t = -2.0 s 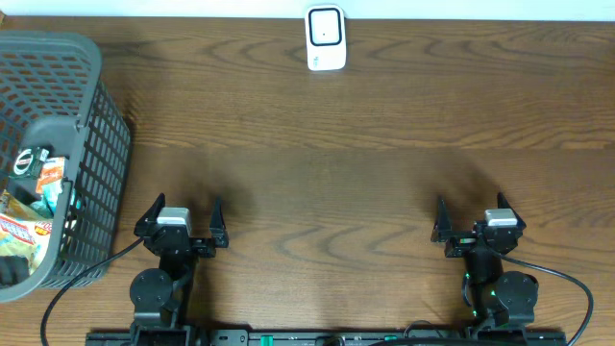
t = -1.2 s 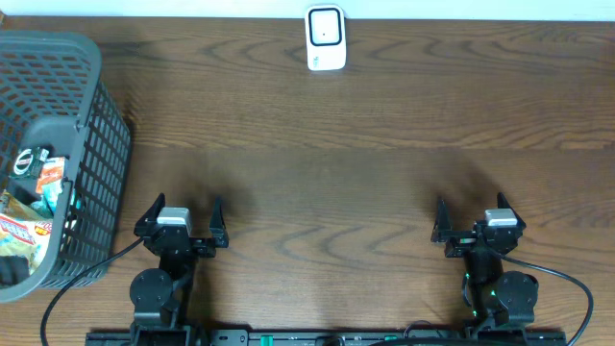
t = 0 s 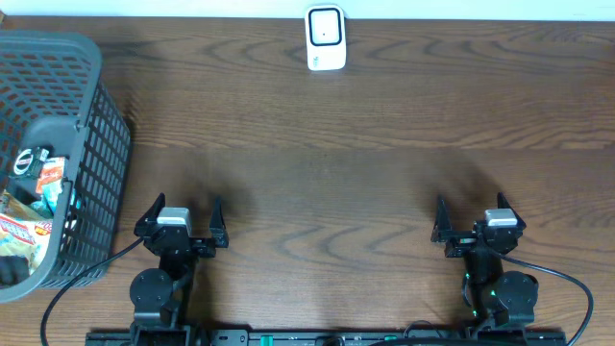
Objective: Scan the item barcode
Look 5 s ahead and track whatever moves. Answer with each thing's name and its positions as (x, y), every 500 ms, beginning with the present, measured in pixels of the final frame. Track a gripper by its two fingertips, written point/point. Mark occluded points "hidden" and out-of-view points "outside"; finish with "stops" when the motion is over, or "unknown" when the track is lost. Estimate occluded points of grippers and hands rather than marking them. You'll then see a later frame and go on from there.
robot's left gripper: (165, 195)/(217, 199) (165, 195)/(217, 199) (165, 195)/(217, 199) (200, 194)/(247, 212) (197, 190)/(245, 209) (177, 190)/(228, 200) (173, 180)/(225, 188) (201, 142)/(250, 164) (207, 151)/(252, 165) (212, 142)/(256, 154) (213, 149)/(256, 145)

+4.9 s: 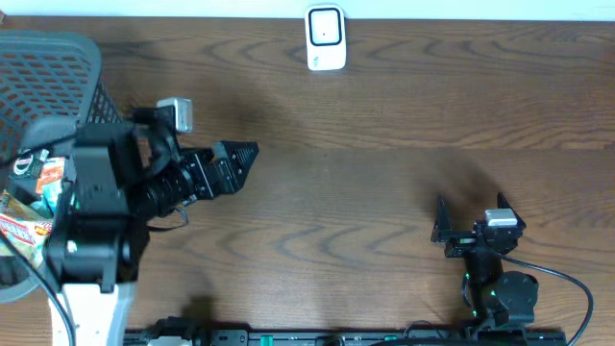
yellow and white snack bag: (19, 229) (19, 229) (19, 229) (19, 229) hidden (19, 229) (19, 229) (19, 229) (22, 227) (37, 216) (46, 212)
robot's left gripper: (214, 146)/(256, 147) (215, 149)/(257, 138) (215, 127)/(255, 114) (194, 128)/(238, 110) (170, 112)/(214, 91) (11, 129)/(59, 83) outside (9, 231)/(36, 187) (42, 229)/(49, 220) (14, 201)/(15, 199) outside

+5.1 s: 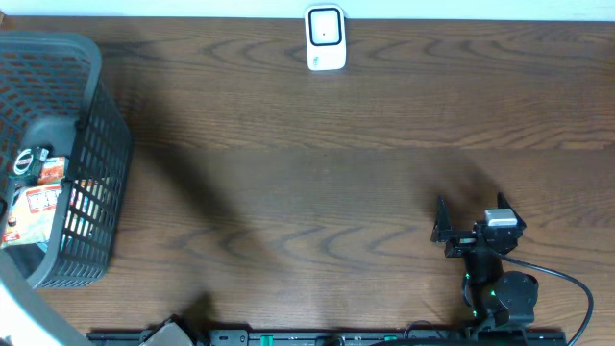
yellow and white snack bag: (48, 211) (50, 208) (50, 204) (40, 184) (35, 120) (163, 74) (331, 110) (373, 137) stops
robot's left gripper: outside (21, 191)/(45, 145) (62, 204)/(69, 195) (40, 177)/(41, 175) outside (183, 46)/(185, 45) (339, 105)/(342, 105) (319, 101)/(358, 104) outside/(42, 68) outside/(25, 136) (39, 190)/(68, 160)

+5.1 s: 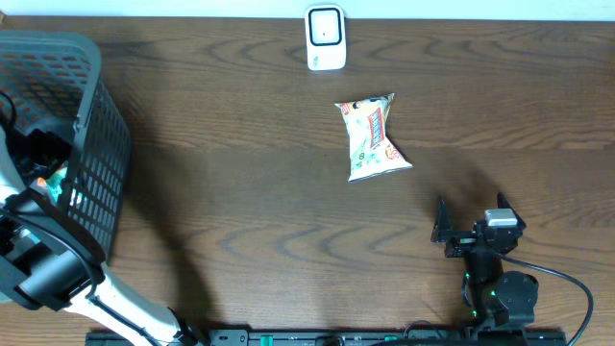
small teal tissue pack: (61, 187) hidden hidden hidden (50, 197) (50, 197) (50, 197) hidden hidden hidden (242, 84)
robot's left gripper: (42, 191)/(71, 162) (65, 207)/(95, 184) (66, 204)/(78, 195) (16, 159)/(27, 147) (0, 174)/(28, 143) (31, 208)/(57, 173) (35, 205)/(55, 175) (49, 196)/(54, 189) (9, 160)/(13, 152) (32, 94)/(37, 87) (255, 87)/(261, 84)

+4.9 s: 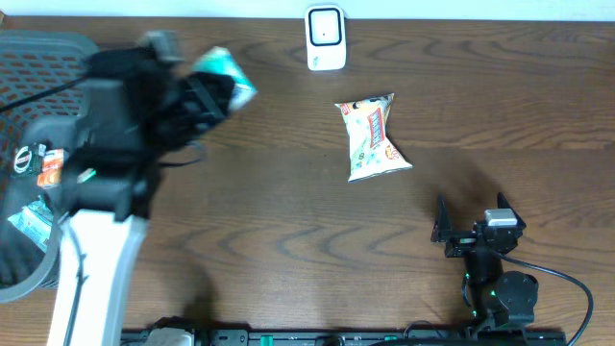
small teal tissue pack: (224, 79) (316, 117) (342, 142) stops
light teal wipes pouch: (36, 222) (36, 222) (36, 222) (36, 222) (36, 222) (36, 222) hidden hidden hidden (214, 60) (262, 83)
robot's left gripper: (232, 81)/(238, 78) (328, 129)/(336, 126) (341, 145)/(359, 141) (176, 55)/(204, 42) outside (8, 221)/(27, 192) (40, 240)/(63, 212) (50, 234)/(52, 232) outside (161, 72)/(164, 71) (306, 111)/(313, 111)

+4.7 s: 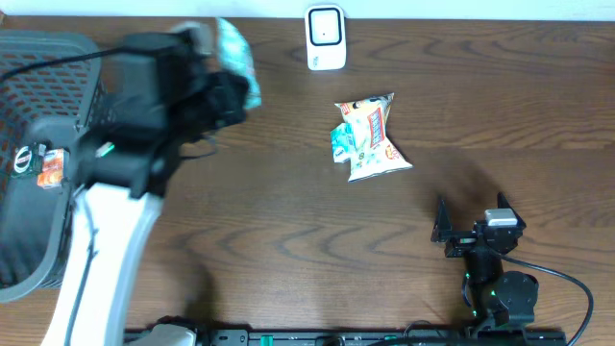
light teal wipes pouch: (237, 63) (274, 93) (310, 123) (320, 131) stops
small orange tissue pack: (53, 168) (53, 168) (53, 168) (53, 168) (53, 168) (53, 168) hidden (80, 155) (165, 134) (250, 113) (278, 119)
robot's left gripper: (241, 79)/(244, 78) (305, 122)/(322, 121) (246, 78)/(276, 75) outside outside/(20, 136) (46, 163)/(69, 151) (56, 167)/(58, 166) (22, 108)/(24, 106) (100, 48)/(102, 46) (270, 87)/(272, 87) (266, 118)/(292, 114)

